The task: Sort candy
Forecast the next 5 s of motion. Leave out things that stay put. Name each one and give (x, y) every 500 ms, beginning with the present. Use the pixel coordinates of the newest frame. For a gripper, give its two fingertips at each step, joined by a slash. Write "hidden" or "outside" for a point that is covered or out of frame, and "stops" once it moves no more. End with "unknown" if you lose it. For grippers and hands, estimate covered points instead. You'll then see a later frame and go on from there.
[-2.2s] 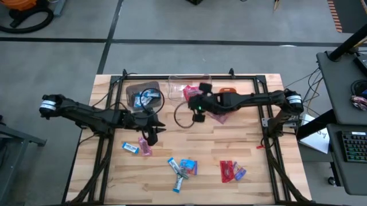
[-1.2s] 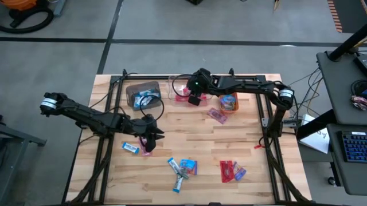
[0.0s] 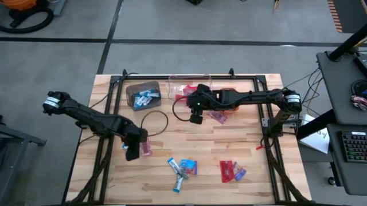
robot's left gripper: (137, 149)/(137, 152) (133, 148)/(133, 152) (132, 147)/(131, 153) (131, 146)/(130, 153) (131, 147)/(130, 152) (133, 150)/(133, 151) (143, 134)/(143, 135) (147, 104)/(147, 104) (149, 99)/(149, 99) stops
robot's right gripper: (190, 106)/(191, 101) (190, 110)/(191, 104) (190, 110)/(191, 105) (190, 124)/(190, 119) (192, 140)/(192, 135) (190, 146)/(189, 141) (191, 148)/(190, 142) (197, 152)/(196, 146) (204, 152)/(205, 146) stops

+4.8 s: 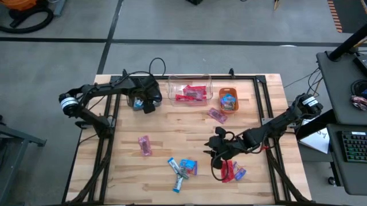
purple candy packet: (239, 172) (239, 172) (239, 172) hidden hidden hidden hidden hidden (223, 124) (224, 100) hidden
robot's left gripper: (149, 98)/(150, 101) (157, 102)/(159, 105) (166, 115)/(167, 119) (169, 113)/(169, 117) (170, 115)/(171, 119) (171, 116)/(172, 120) (171, 116)/(172, 119) (172, 115)/(173, 119) stops
robot's right gripper: (204, 151)/(205, 146) (204, 149)/(205, 144) (217, 163)/(219, 159) (240, 172)/(244, 169) (239, 172)/(244, 168) (238, 172)/(242, 167) (240, 169)/(240, 168) (236, 160)/(236, 160) (222, 117)/(222, 117) (229, 98)/(229, 98) (233, 92)/(233, 92)

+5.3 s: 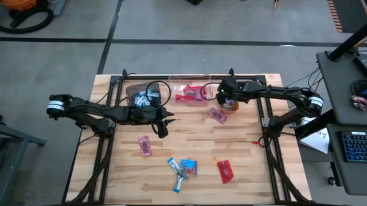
pink candy packet: (145, 146) (145, 146) (145, 146) (145, 146) (145, 146) (145, 146) (145, 146) (148, 144) (153, 141) (167, 114) (178, 93)
robot's left gripper: (174, 115)/(175, 119) (172, 118)/(173, 122) (158, 133)/(160, 136) (149, 141)/(151, 142) (139, 143)/(140, 143) (143, 144)/(147, 145) (143, 143)/(149, 145) (146, 144)/(148, 145) (154, 141)/(154, 141) (169, 117)/(169, 117) (180, 91)/(180, 91)
robot's right gripper: (229, 92)/(230, 92) (227, 93)/(231, 91) (218, 98)/(221, 96) (215, 101)/(219, 98) (215, 101)/(219, 98) (216, 103)/(220, 100) (216, 103)/(219, 100) (215, 103)/(219, 100) (214, 105)/(217, 102) (212, 119)/(214, 115) (213, 137)/(215, 132)

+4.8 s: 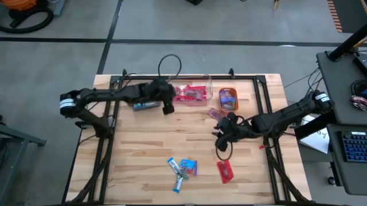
pink candy packet: (175, 93) (185, 92) (189, 95) stops
blue candy packet: (186, 168) (186, 168) (186, 168) (186, 168) (186, 168) (186, 168) (186, 168) (187, 166) (187, 164) (189, 158) (192, 152)
robot's left gripper: (175, 96)/(175, 96) (184, 88)/(184, 88) (183, 85)/(183, 88) (180, 89)/(180, 94) (181, 116)/(181, 121) (178, 149)/(179, 153) (180, 165)/(179, 173) (185, 162)/(184, 170) (184, 165)/(184, 165) (188, 159)/(188, 159) (191, 151)/(191, 151)
robot's right gripper: (212, 132)/(214, 128) (214, 139)/(216, 135) (214, 139)/(216, 135) (214, 140)/(216, 136) (216, 149)/(218, 145) (222, 159)/(223, 154) (221, 165)/(221, 162) (220, 167)/(220, 163) (217, 164)/(217, 161) (207, 157)/(208, 153) (196, 150)/(201, 144)

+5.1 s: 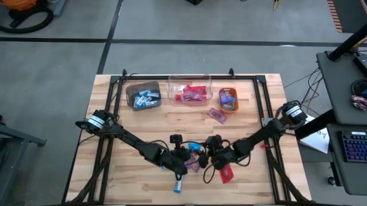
blue candy packet: (193, 151) (194, 149) (198, 143) hidden (227, 100) hidden hidden hidden (228, 102) stops
robot's left gripper: (191, 151)/(191, 151) (192, 150)/(192, 150) (187, 146)/(187, 146) (182, 155)/(182, 155) (170, 164)/(170, 164) (169, 165)/(168, 168) (160, 163)/(159, 170) (165, 166)/(165, 172) (171, 166)/(170, 172) (171, 162)/(171, 170) (171, 167)/(171, 167)
robot's right gripper: (195, 150)/(199, 144) (195, 148)/(196, 147) (205, 131)/(205, 131) (228, 100)/(228, 100) (226, 99)/(226, 99) (226, 99)/(229, 95) (226, 98)/(231, 94) (219, 110)/(223, 105) (218, 120)/(220, 115) (216, 124)/(219, 118) (214, 126)/(216, 121)

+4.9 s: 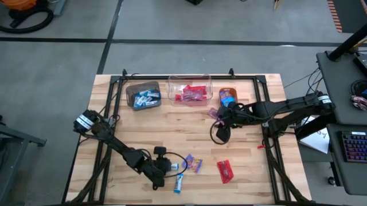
blue and white candy bar: (169, 167) (167, 164) (158, 124) hidden hidden (144, 100) stops
robot's left gripper: (171, 166)/(171, 169) (169, 165)/(169, 165) (160, 126)/(160, 126) (144, 96)/(144, 96) (143, 95)/(145, 98) (159, 110)/(161, 114) (170, 140)/(170, 145) (180, 150)/(180, 155) (186, 157)/(184, 165) (188, 160)/(187, 168) (187, 161)/(187, 164)
robot's right gripper: (215, 126)/(217, 120) (210, 137)/(212, 131) (207, 145)/(208, 139) (206, 146)/(207, 140) (206, 147)/(208, 141) (206, 147)/(208, 141) (205, 156)/(205, 150) (222, 165)/(222, 159) (224, 168)/(225, 161) (223, 167)/(224, 161) (222, 165)/(223, 158)

